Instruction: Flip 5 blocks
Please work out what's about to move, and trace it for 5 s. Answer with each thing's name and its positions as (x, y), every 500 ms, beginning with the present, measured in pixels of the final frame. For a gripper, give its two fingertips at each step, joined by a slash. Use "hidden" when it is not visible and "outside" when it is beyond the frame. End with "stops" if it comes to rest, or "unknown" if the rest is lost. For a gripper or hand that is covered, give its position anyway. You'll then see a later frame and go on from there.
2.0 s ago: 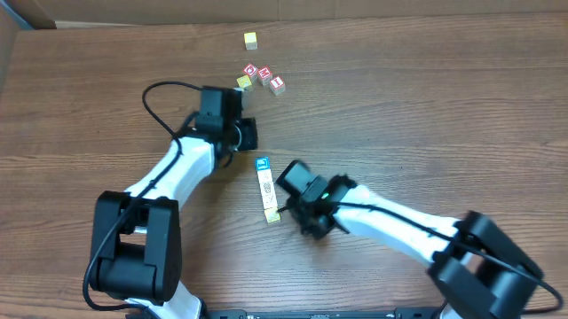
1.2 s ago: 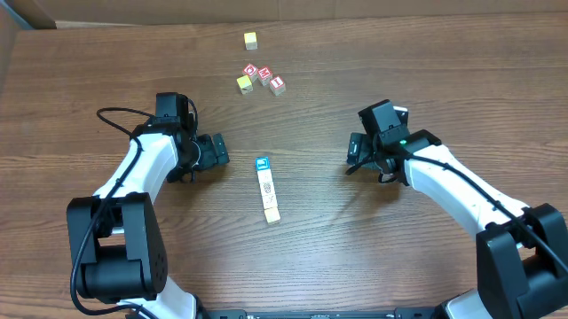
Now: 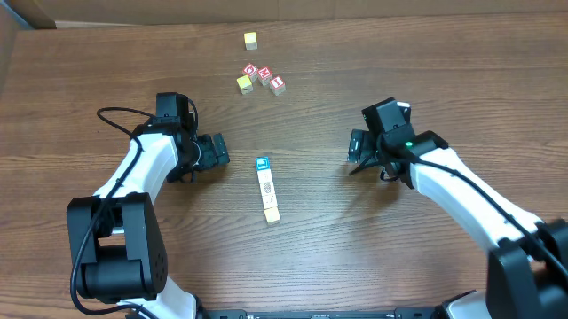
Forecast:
robot's right gripper: (358, 144)/(399, 152) (371, 117)/(416, 127) (415, 122)/(463, 132) (459, 172)/(506, 183) (501, 200)/(546, 213) (534, 200)/outside (522, 236)/outside (459, 202)/(522, 179) (412, 181)/(458, 169) (406, 185)/(451, 176) (411, 184)/(458, 175)

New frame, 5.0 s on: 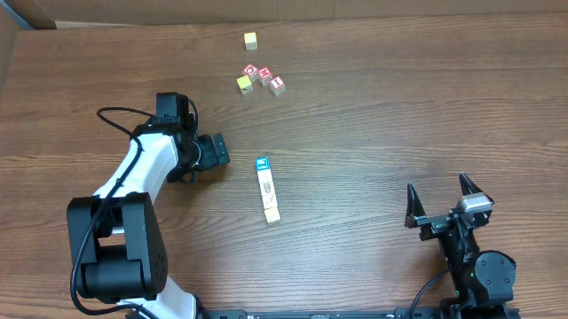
robot's left gripper: (186, 170)/(223, 156) (186, 170)/(223, 156) (186, 170)/(223, 156) (186, 170)/(223, 156) (180, 157)/(218, 143) (152, 129)/(198, 114) (143, 134)/(191, 119) (145, 191)/(194, 176) (147, 181)/(195, 168) (132, 138)/(192, 149) (140, 164)/(197, 176)

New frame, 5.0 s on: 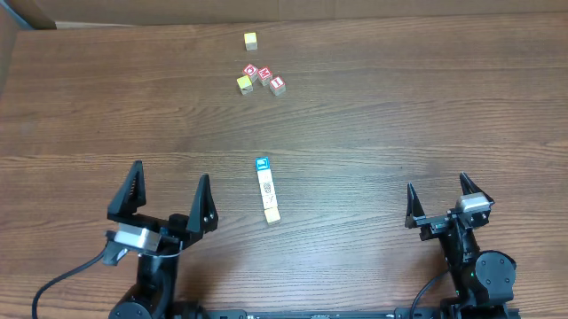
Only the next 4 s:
robot's left gripper: (140, 164)/(197, 176) (154, 173)/(205, 181) (163, 190)/(207, 185) stops

